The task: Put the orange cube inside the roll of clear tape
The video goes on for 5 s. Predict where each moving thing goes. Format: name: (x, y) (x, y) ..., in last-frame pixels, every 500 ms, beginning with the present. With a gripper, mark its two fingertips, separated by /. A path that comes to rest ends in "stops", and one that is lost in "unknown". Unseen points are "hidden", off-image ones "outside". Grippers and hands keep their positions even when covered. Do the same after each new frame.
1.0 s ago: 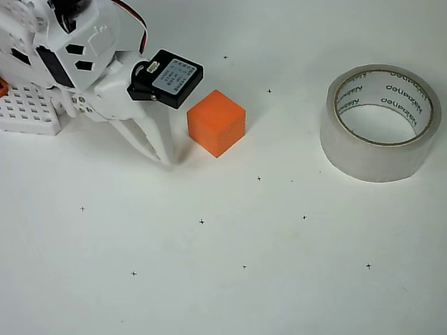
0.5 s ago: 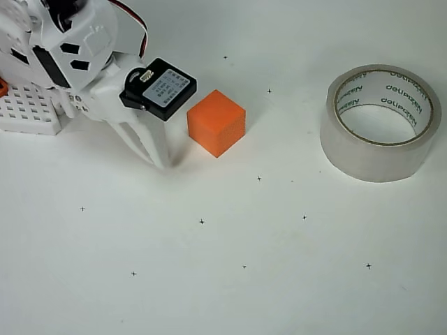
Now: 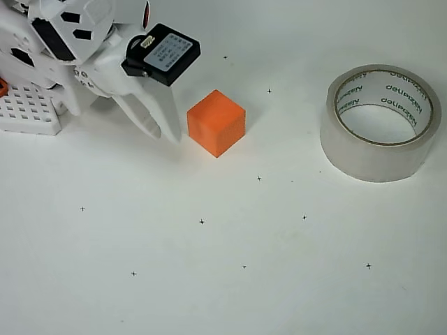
orange cube: (217, 123) (217, 123) (217, 123) (217, 123) (217, 123) (220, 125) (240, 112) (274, 92) (318, 76) (353, 73) (372, 82)
white robot gripper: (158, 137)/(177, 143) (163, 106)/(208, 114) (171, 107)/(222, 118) (179, 108)/(237, 122) (187, 110)/(251, 126) (193, 115)/(246, 132) (212, 107)/(264, 120) (245, 91)/(300, 97) (290, 79)/(346, 77) (328, 83)/(381, 71) (349, 95)/(400, 80)

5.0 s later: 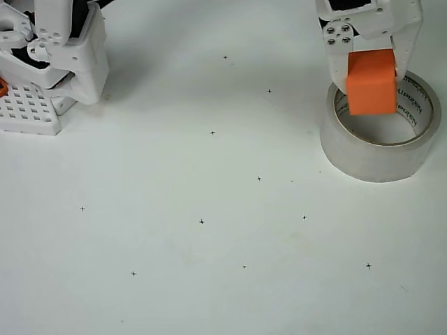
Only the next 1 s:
orange cube: (372, 82) (395, 87) (383, 119)
white robot gripper: (349, 95)/(400, 80) (369, 100)/(423, 84) (350, 95)/(424, 73)

